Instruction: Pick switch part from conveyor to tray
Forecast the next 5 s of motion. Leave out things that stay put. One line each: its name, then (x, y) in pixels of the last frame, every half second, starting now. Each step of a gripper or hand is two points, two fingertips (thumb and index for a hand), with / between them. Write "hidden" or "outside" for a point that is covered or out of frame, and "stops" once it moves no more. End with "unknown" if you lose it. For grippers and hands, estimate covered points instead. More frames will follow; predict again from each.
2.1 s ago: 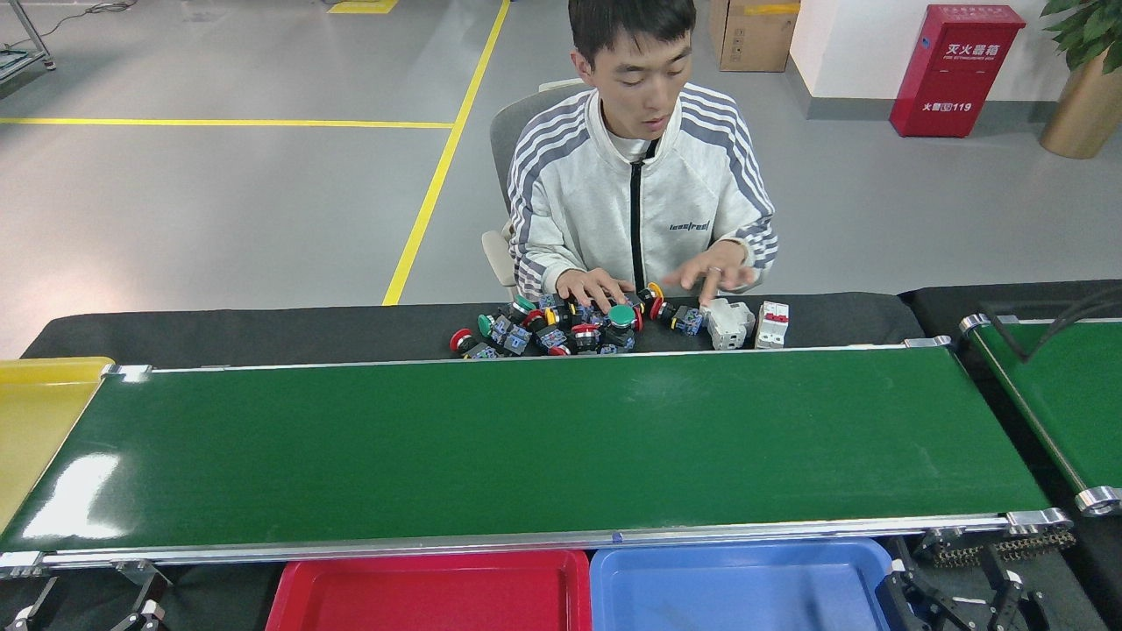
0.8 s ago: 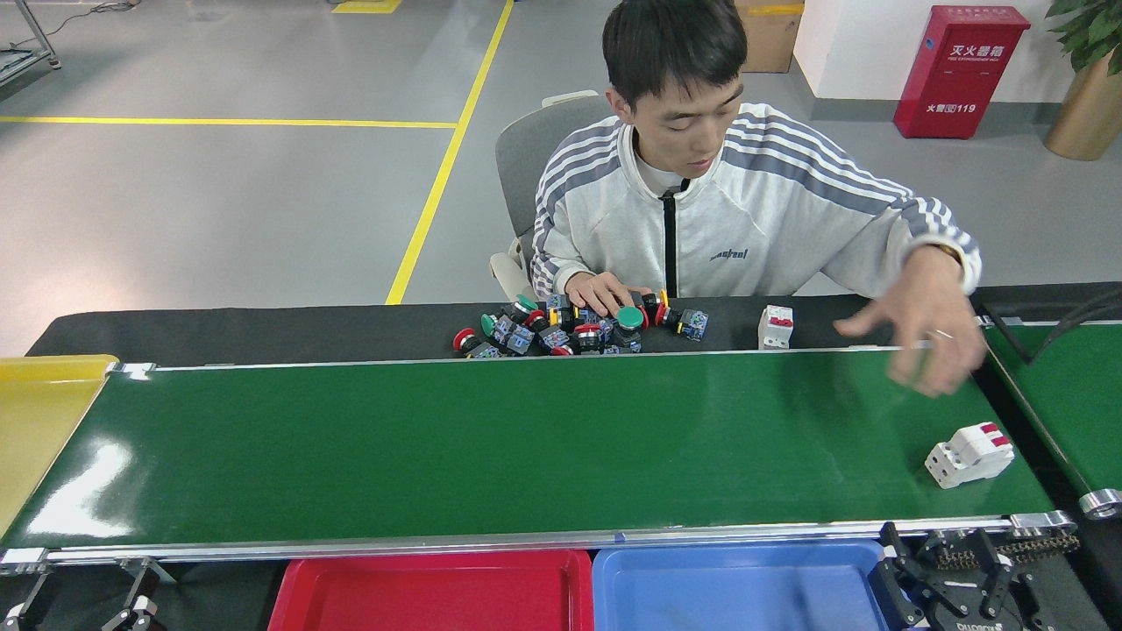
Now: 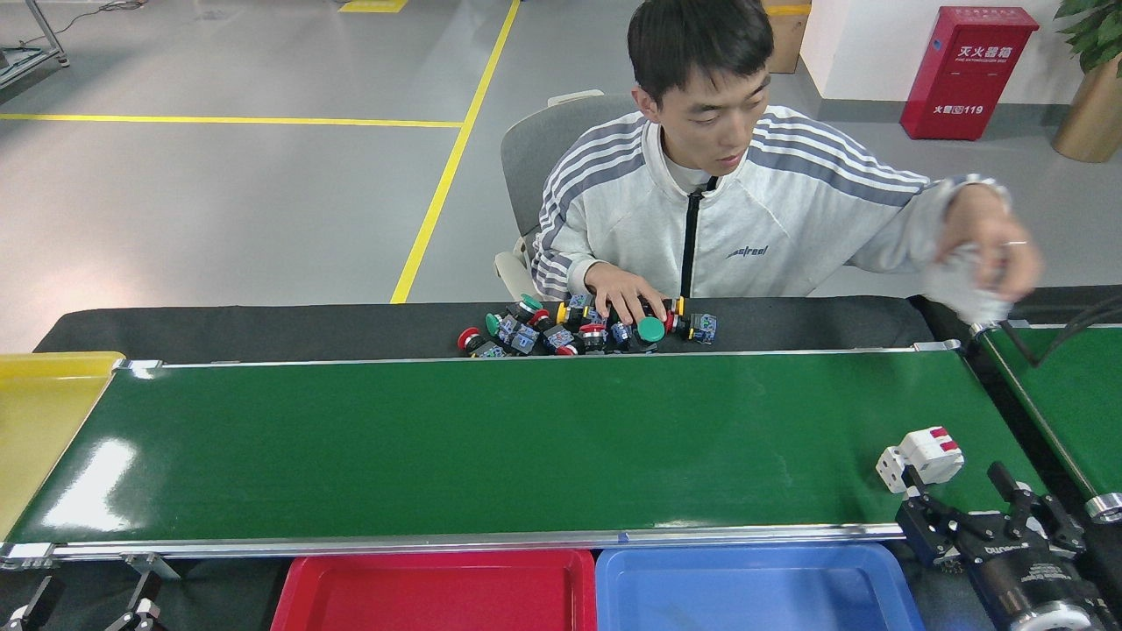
white circuit breaker: (920, 461) (882, 461) (858, 456) (841, 479) (826, 530) (812, 613) hidden hidden hidden hidden hidden
white circuit breaker: (968, 289) (1027, 420) (995, 452) (977, 453) (940, 453) (903, 454) (864, 454) (829, 454) (790, 480) (729, 533) hidden
red push-button switch: (656, 319) (662, 322) (663, 323) (672, 324) (724, 325) (907, 335) (927, 426) (894, 426) (855, 426) (814, 426) (779, 428)
green push-button switch: (647, 335) (650, 335) (650, 335) (645, 334) (638, 333) (641, 332) (652, 333) (694, 325) (855, 354) (922, 454) (887, 456)
red push-button switch: (619, 333) (622, 333) (622, 333) (622, 331) (620, 328) (621, 330) (643, 330) (715, 325) (879, 352) (949, 433) (915, 435)
yellow push-button switch: (696, 323) (698, 324) (698, 324) (701, 324) (715, 319) (765, 303) (767, 308) (741, 325) (903, 351) (974, 426) (940, 428)
yellow push-button switch: (582, 315) (584, 315) (584, 315) (583, 314) (581, 312) (577, 314) (579, 314) (580, 315) (578, 315) (582, 317) (627, 318)
red push-button switch: (593, 337) (596, 337) (596, 337) (593, 337) (589, 337) (590, 337) (593, 337) (593, 337) (590, 337) (599, 338) (639, 340)
green push-button switch: (601, 319) (603, 319) (603, 319) (603, 315) (606, 311) (622, 316) (656, 335) (671, 348) (669, 349) (671, 344) (685, 331)
red push-button switch: (550, 321) (552, 321) (552, 321) (549, 322) (545, 324) (546, 324) (549, 324) (549, 324) (546, 324) (551, 329) (564, 339)
green push-button switch: (549, 307) (554, 307) (554, 307) (547, 309) (536, 312) (537, 312) (538, 312) (538, 312) (536, 312) (528, 314) (525, 317)
hand on the left: (659, 298)/(664, 319) (671, 300)/(668, 319) (671, 300)/(668, 319) (673, 300)/(668, 321) (680, 301)/(677, 323) (700, 298)/(698, 317) (675, 302)/(670, 321) (687, 260)/(691, 278) (647, 262)/(640, 281) (613, 281)/(601, 291) (647, 300)/(640, 320)
hand on the right: (938, 259)/(982, 287) (998, 389)/(1038, 427) (955, 459)/(1026, 469) (847, 379)/(869, 415) (713, 311)/(723, 333) (863, 300)/(897, 328) (740, 272)/(731, 302) (693, 298)/(700, 330) (787, 297)/(818, 321) (740, 309)/(752, 336) (664, 308)/(673, 337)
robot's right gripper: (993, 468)/(913, 471) (937, 441)/(867, 449) (870, 442)/(869, 443) (843, 434)/(842, 434) (881, 518)/(821, 559) (936, 520)/(862, 522) (929, 480)/(855, 476) (871, 457)/(828, 456) (820, 447)/(819, 447) (775, 534)/(720, 573) (862, 489)/(793, 491)

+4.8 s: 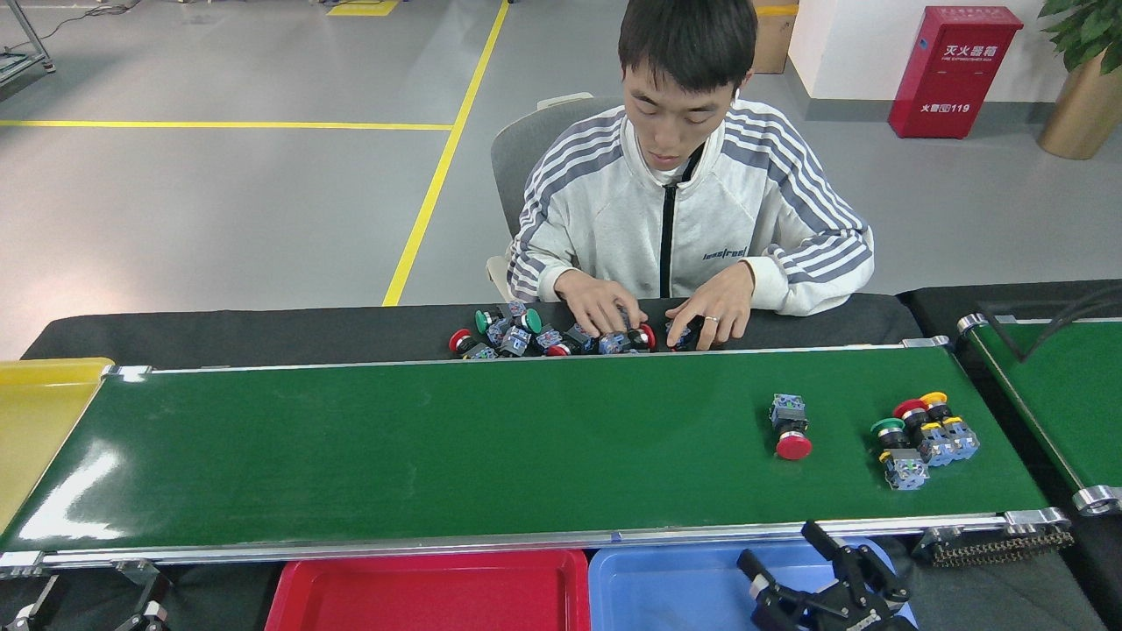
red push-button switch: (791, 426) (757, 429) (722, 429) (688, 429) (672, 427) (536, 489) (437, 615) (426, 626) stops
green push-button switch: (898, 454) (865, 457) (828, 457) (791, 460) (762, 461) (720, 463) (682, 463) (636, 463) (602, 464) (559, 462) (517, 459)
red push-button switch: (924, 433) (894, 437) (857, 438) (821, 440) (790, 441) (751, 442) (713, 442) (667, 442) (635, 443) (601, 445) (564, 448)
yellow push-button switch: (950, 426) (919, 430) (883, 431) (847, 433) (816, 434) (778, 435) (739, 435) (693, 435) (661, 436) (627, 438) (587, 436)
yellow push-button switch: (601, 319) (690, 312) (803, 297) (923, 418) (920, 446) (881, 447) (843, 447) (797, 445) (766, 447) (731, 448) (694, 449)
red push-button switch: (628, 340) (695, 332) (828, 308) (960, 420) (960, 446) (921, 447) (882, 447) (835, 445) (804, 447) (770, 448) (731, 450)
green push-button switch: (684, 335) (715, 325) (798, 315) (883, 331) (896, 336) (767, 337) (899, 383) (872, 386) (844, 388) (814, 389) (780, 391)
red push-button switch: (550, 344) (575, 340) (577, 342) (580, 342) (586, 343) (626, 339) (641, 333) (625, 326) (712, 331) (900, 413) (913, 457)
red push-button switch: (570, 338) (562, 340) (568, 338) (577, 337) (599, 334) (649, 324) (659, 316) (643, 309) (726, 317) (927, 410) (953, 456)
green push-button switch: (580, 337) (588, 335) (592, 339) (594, 340) (611, 340) (660, 346) (666, 344) (643, 332) (680, 329) (688, 328) (770, 335)
hand on the left: (642, 315)/(636, 331) (650, 288)/(638, 315) (643, 296)/(623, 327) (642, 299)/(625, 334) (658, 322)/(643, 347) (663, 311)/(662, 338) (666, 302)/(664, 330) (643, 293)/(651, 321) (686, 305)/(687, 330) (689, 308)/(694, 333) (736, 312)/(721, 333)
hand on the right: (668, 314)/(670, 344) (694, 298)/(715, 327) (787, 285)/(823, 314) (899, 342)/(953, 379) (855, 332)/(886, 343) (735, 331)/(755, 345) (852, 358)/(898, 403) (713, 328)/(714, 351) (710, 314)/(724, 339) (878, 402)/(915, 416) (761, 290)/(773, 326)
robot's left gripper: (69, 581)/(160, 580) (70, 579)/(161, 578) (71, 580)/(161, 579) (84, 572)/(172, 572) (103, 565)/(188, 566) (98, 560)/(184, 561) (86, 559)/(174, 558) stops
robot's right gripper: (808, 528)/(749, 553) (858, 483)/(785, 481) (826, 485)/(753, 491) (737, 427)/(668, 434) (675, 419)/(672, 419) (550, 461)/(528, 477) (525, 484)/(469, 545) (787, 513)/(715, 526) (737, 469)/(668, 489) (657, 452)/(593, 481) (579, 442)/(574, 444)

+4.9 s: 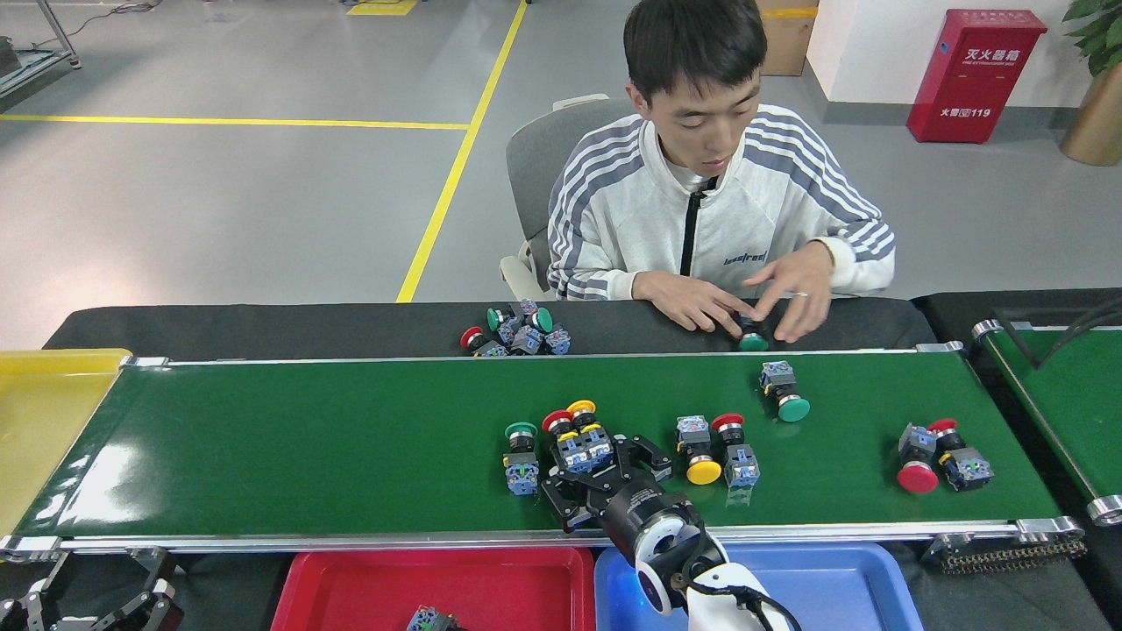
red push-button switch: (433, 624) (428, 626) (421, 626) (413, 629) (418, 628) (422, 627) (419, 629) (419, 629) hidden hidden (405, 629)
green push-button switch: (521, 459) (480, 461) (438, 464) (389, 469) (355, 468) (395, 526) (466, 617) hidden hidden hidden hidden
red push-button switch: (568, 443) (526, 484) (557, 598) hidden hidden hidden hidden hidden hidden hidden hidden
yellow push-button switch: (591, 433) (551, 465) (526, 580) (520, 600) (523, 598) stops
yellow push-button switch: (698, 449) (658, 450) (615, 450) (566, 452) (534, 454) (500, 455) (463, 456) (427, 458) (378, 463) (349, 463) (315, 460)
red push-button switch: (735, 450) (696, 450) (653, 450) (604, 452) (571, 454) (538, 455) (500, 456) (463, 458) (415, 461) (384, 461) (347, 457)
green push-button switch: (784, 391) (747, 391) (707, 391) (660, 389) (631, 390) (602, 392) (569, 395) (535, 396) (490, 398) (463, 400) (429, 400)
red push-button switch: (917, 457) (877, 457) (833, 456) (782, 453) (751, 455) (720, 457) (661, 482) (498, 589) (437, 606) stops
red push-button switch: (957, 456) (917, 454) (874, 453) (824, 448) (792, 451) (761, 448) (727, 444) (688, 447) (641, 449) (610, 449) (573, 450)
green push-button switch: (752, 331) (930, 371) (921, 390) (874, 388) (847, 390) (817, 394) (785, 396) (753, 398) (708, 398) (680, 400) (646, 401)
red push-button switch: (552, 342) (548, 342) (625, 326) (694, 318) (913, 427) (942, 461) (908, 465) (872, 468) (824, 466) (793, 468) (756, 469)
green push-button switch: (535, 317) (530, 313) (609, 315) (709, 315) (932, 407) (957, 434) (923, 437) (888, 438) (841, 437) (812, 438) (775, 441)
green push-button switch: (514, 331) (509, 331) (586, 328) (588, 322) (597, 321) (677, 322) (757, 335) (919, 386) (873, 382) (845, 384) (812, 386)
red push-button switch: (486, 345) (479, 345) (483, 347) (474, 349) (477, 347) (483, 347) (499, 339) (531, 322) (725, 314) (811, 282) (890, 403)
green push-button switch: (528, 340) (523, 342) (540, 350) (511, 349) (510, 347) (516, 347) (525, 339) (554, 320) (704, 311) (836, 293) (921, 400)
hand on the left: (754, 314)/(740, 337) (582, 297)/(557, 303) (611, 315)/(586, 335) (622, 318)/(608, 335) (628, 317)/(616, 333) (641, 288)/(614, 313) (543, 345)/(501, 346) (568, 315)/(537, 316) (702, 298)/(693, 322) (680, 288)/(691, 309) (685, 274)/(693, 289)
hand on the right: (745, 282)/(756, 319) (900, 361)/(923, 384) (702, 300)/(713, 325) (698, 296)/(714, 326) (887, 401)/(927, 413) (712, 323)/(736, 339) (727, 326)/(737, 336) (863, 361)/(885, 381) (723, 300)/(725, 322) (804, 286)/(831, 302) (802, 254)/(823, 269)
robot's left gripper: (80, 558)/(168, 559) (82, 533)/(170, 535) (261, 485)/(334, 500) (343, 479)/(414, 493) (347, 462)/(387, 467) (380, 494)/(385, 495) (370, 581)/(431, 628) (135, 596)/(223, 592) (315, 502)/(390, 520) (331, 474)/(403, 484) (308, 464)/(379, 467)
robot's right gripper: (585, 441)/(575, 445) (543, 453)/(542, 453) (522, 572)/outside (772, 505)/(701, 522) (793, 492)/(716, 496) (722, 462)/(702, 464) (694, 449)/(693, 449) (543, 532)/(485, 602) (729, 496)/(658, 520) (851, 507)/(772, 504) (808, 481)/(732, 484)

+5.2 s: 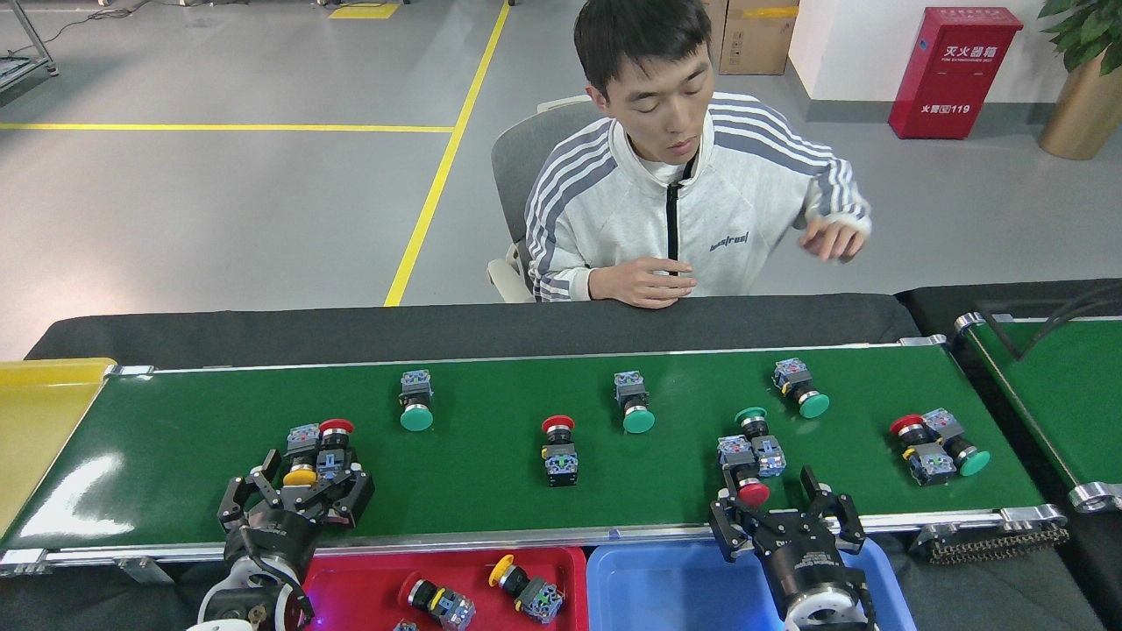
yellow push-button switch: (301, 459) (295, 469) (386, 601) (366, 619) (366, 619) (360, 622) stops
red push-button switch: (333, 456) (326, 464) (423, 611) (421, 629) (417, 623) (409, 622) stops
green push-button switch: (415, 400) (392, 398) (357, 400) (319, 401) (288, 403) (242, 410) (209, 408) (179, 407) (149, 406) (110, 408) (66, 418)
red push-button switch: (559, 450) (533, 450) (494, 452) (454, 454) (419, 456) (371, 459) (345, 463) (365, 532) (392, 598) (387, 604) (377, 605)
green push-button switch: (633, 401) (610, 403) (573, 403) (535, 405) (503, 407) (457, 410) (425, 410) (392, 410) (358, 410) (319, 412) (279, 415)
red push-button switch: (742, 470) (723, 451) (700, 440) (540, 517) (510, 620) hidden hidden hidden hidden hidden hidden
green push-button switch: (761, 442) (746, 437) (723, 426) (558, 482) (495, 611) (471, 624) stops
green push-button switch: (799, 387) (776, 391) (742, 391) (707, 393) (673, 393) (631, 393) (598, 395) (566, 396) (532, 397) (494, 399) (454, 400)
red push-button switch: (920, 449) (897, 454) (858, 456) (819, 457) (784, 457) (738, 456) (701, 458) (669, 458) (643, 444) (599, 439) (543, 488)
green push-button switch: (954, 442) (930, 447) (893, 449) (854, 450) (819, 450) (773, 447) (737, 450) (703, 448) (678, 435) (637, 427) (587, 429)
hand on the left: (687, 268)/(694, 282) (549, 291)/(540, 307) (518, 240)/(507, 256) (517, 238)/(510, 251) (522, 245)/(517, 261) (529, 252)/(524, 266) (528, 239)/(523, 251) (531, 234)/(525, 246) (535, 250)/(529, 262) (528, 273)/(524, 286) (519, 287)/(516, 301)
hand on the right: (801, 242)/(820, 256) (722, 237)/(732, 259) (698, 211)/(704, 232) (693, 217)/(705, 237) (704, 229)/(715, 245) (678, 236)/(688, 254) (669, 223)/(680, 241) (668, 220)/(680, 238) (678, 236)/(689, 254) (680, 259)/(690, 279) (675, 275)/(684, 294)
robot's left gripper: (290, 456)/(355, 455) (319, 459)/(327, 459) (366, 549)/(430, 593) (118, 588)/(207, 579) (190, 541)/(273, 544) (319, 482)/(392, 499) (337, 457)/(351, 459) (354, 529)/(397, 550) (234, 567)/(315, 583) (172, 515)/(256, 515) (234, 423)/(304, 426)
robot's right gripper: (805, 476)/(731, 479) (788, 451)/(716, 457) (720, 444)/(715, 445) (595, 485)/(567, 508) (540, 529)/(485, 601) (832, 512)/(755, 515) (775, 484)/(702, 493) (729, 472)/(659, 489) (722, 441)/(656, 457) (659, 442)/(655, 443) (548, 485)/(516, 517)

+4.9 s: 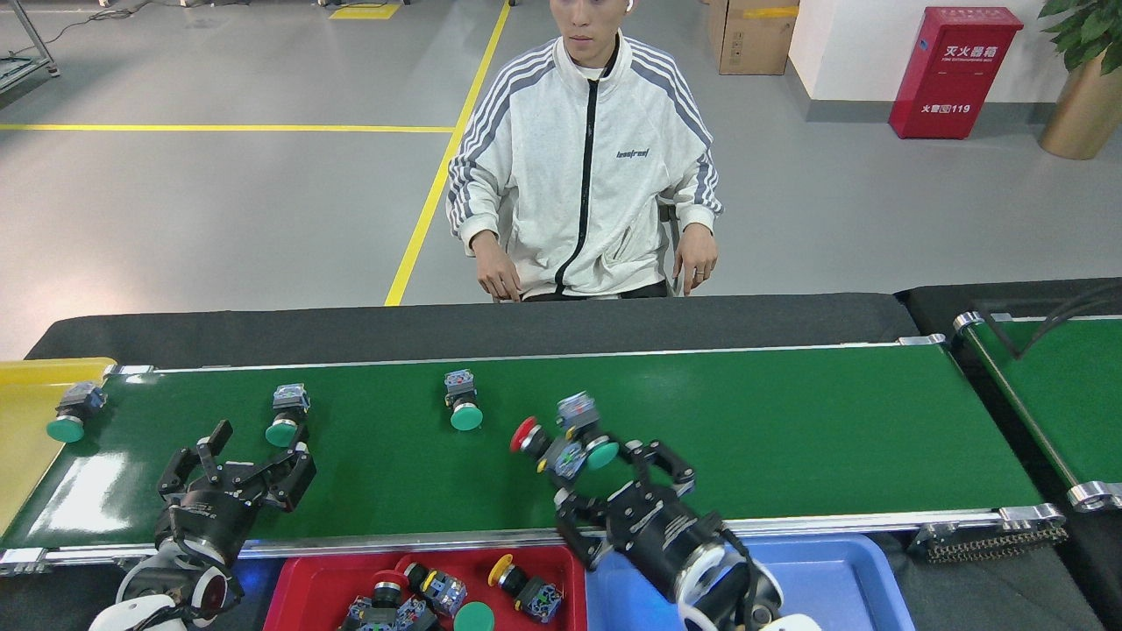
red push-button switch: (410, 619) (402, 609) (403, 610) (405, 617) (405, 619) (395, 622) (387, 625) (390, 623) (402, 621) (414, 620) (418, 620)
green push-button switch: (77, 412) (36, 435) (26, 441) (25, 442) (25, 442) (8, 449) (1, 459) (2, 456) (16, 446) (29, 438) (35, 433)
red push-button switch: (382, 605) (364, 605) (358, 608) (356, 608) (356, 608) (345, 614) (335, 618) (339, 616) (352, 611) (363, 608) (366, 608)
green push-button switch: (287, 415) (257, 415) (304, 496) (375, 562) (387, 571) (378, 578) (366, 583) (371, 581) (384, 574) (393, 572) (397, 571)
green push-button switch: (463, 400) (430, 401) (394, 403) (357, 406) (322, 408) (271, 415) (217, 425) (183, 427) (280, 508) (312, 594) (326, 602)
red push-button switch: (549, 450) (526, 594) (449, 616) (439, 621) (440, 622) (433, 625) (424, 627) (427, 626) (439, 624) (449, 623) (454, 622)
hand on the left: (519, 287)/(515, 301) (521, 287)/(517, 301) (519, 287)/(516, 301) (519, 287)/(515, 301) (519, 287)/(515, 303) (506, 286)/(501, 305) (491, 289)/(485, 306) (494, 289)/(488, 307) (502, 281)/(500, 297) (508, 291)/(504, 305) (145, 333)/(110, 344)
hand on the right: (675, 275)/(684, 294) (675, 275)/(684, 294) (674, 274)/(682, 293) (672, 273)/(676, 288) (672, 274)/(675, 289) (660, 272)/(661, 288) (644, 269)/(644, 287) (646, 271)/(646, 289) (667, 276)/(673, 294) (627, 292)/(634, 305) (601, 296)/(609, 307)
robot's left gripper: (235, 425)/(306, 431) (253, 419)/(272, 417) (293, 469)/(314, 475) (294, 553)/(359, 593) (123, 572)/(210, 570) (195, 442)/(271, 442) (180, 438)/(253, 431) (185, 424)/(196, 421) (277, 479)/(304, 488) (285, 583)/(346, 626) (133, 603)/(215, 604)
robot's right gripper: (593, 443)/(590, 445) (481, 560)/outside (792, 449)/(721, 458) (898, 519)/(819, 519) (922, 505)/(843, 516) (947, 502)/(866, 510) (978, 539)/(895, 546) (970, 535)/(888, 544) (969, 525)/(888, 532) (974, 515)/(892, 522) (980, 520)/(898, 526)

